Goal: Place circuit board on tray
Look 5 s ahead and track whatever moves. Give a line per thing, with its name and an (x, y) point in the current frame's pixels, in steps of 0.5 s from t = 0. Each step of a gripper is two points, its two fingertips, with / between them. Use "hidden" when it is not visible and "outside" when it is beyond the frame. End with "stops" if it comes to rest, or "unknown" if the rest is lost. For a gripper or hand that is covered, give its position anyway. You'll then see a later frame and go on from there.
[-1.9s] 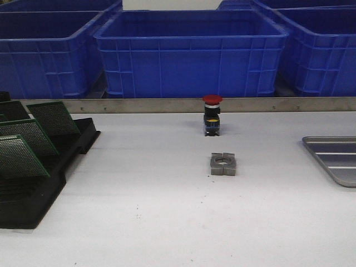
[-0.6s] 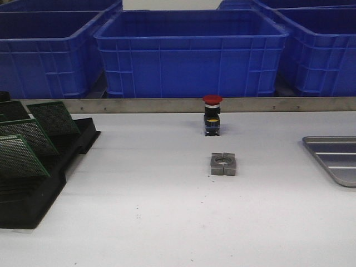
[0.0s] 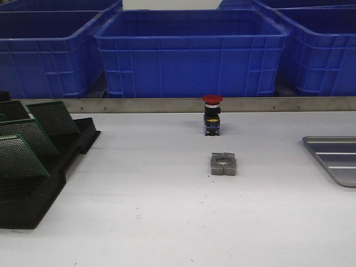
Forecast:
green perforated circuit board: (14, 157) (14, 157) (15, 155) (55, 137) (121, 107) (187, 77) stops
robot's left gripper: outside outside (15, 143)/(11, 153) (12, 135)/(12, 136) (112, 61)/(112, 61) (185, 61)/(185, 61) stops
robot's right gripper: outside outside outside outside outside outside outside outside (345, 39)/outside (253, 89)/(264, 91) (210, 76)/(220, 80)

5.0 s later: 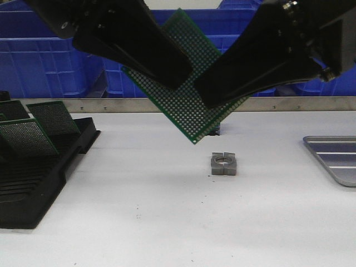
green perforated circuit board: (188, 77) (190, 78) (234, 143) (308, 120) (343, 131) (346, 144) (348, 152) (351, 158) (353, 161) stops
green perforated circuit board: (27, 139) (27, 139) (27, 139) (27, 139) (27, 139) (27, 139) (27, 139) (27, 139) (27, 139) (27, 136) (61, 105)
robot's left gripper: (186, 62)/(187, 62) (187, 60)/(188, 60) (190, 53)/(196, 51) (190, 52)/(196, 50) (192, 49)/(200, 45) (192, 49)/(200, 45) (178, 49)/(182, 48) (53, 85)/(40, 108) (32, 118)/(23, 139) (35, 133)/(35, 134) (58, 90)/(58, 90)
robot's right gripper: (210, 76)/(220, 80) (211, 79)/(211, 80) (252, 134)/(252, 134) (322, 117)/(323, 117) outside outside outside outside outside (355, 127)/outside (336, 68)/outside

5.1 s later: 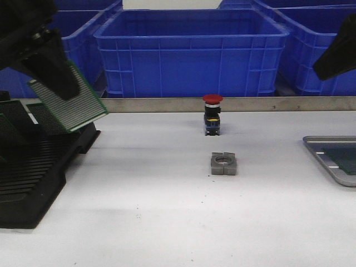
green perforated circuit board: (69, 97) (153, 85) (195, 60) (204, 45) (204, 44) (245, 86) hidden hidden (355, 143) (355, 159) (355, 159)
robot's left gripper: (81, 85)/(81, 85) (161, 68)/(161, 68) (201, 41)/(201, 41) (213, 26)/(213, 26) (210, 27)/(212, 28) (205, 26)/(215, 29) (205, 26)/(215, 29) (205, 26)/(214, 30) (205, 26)/(214, 30) (201, 26)/(209, 29) (133, 20)/(133, 20)
robot's right gripper: (326, 63)/(355, 58) (260, 92)/(269, 71) (235, 78)/(244, 64) (227, 68)/(232, 64) (228, 66)/(228, 65) (243, 101)/(244, 100) (353, 114)/(354, 114) outside outside outside outside

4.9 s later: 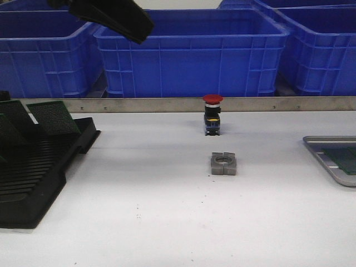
robot's left gripper: (148, 21)/(148, 21) (99, 5)/(99, 5) outside outside outside outside outside outside outside outside outside
robot's right gripper: outside (354, 43)/(354, 43) outside outside outside outside outside stops

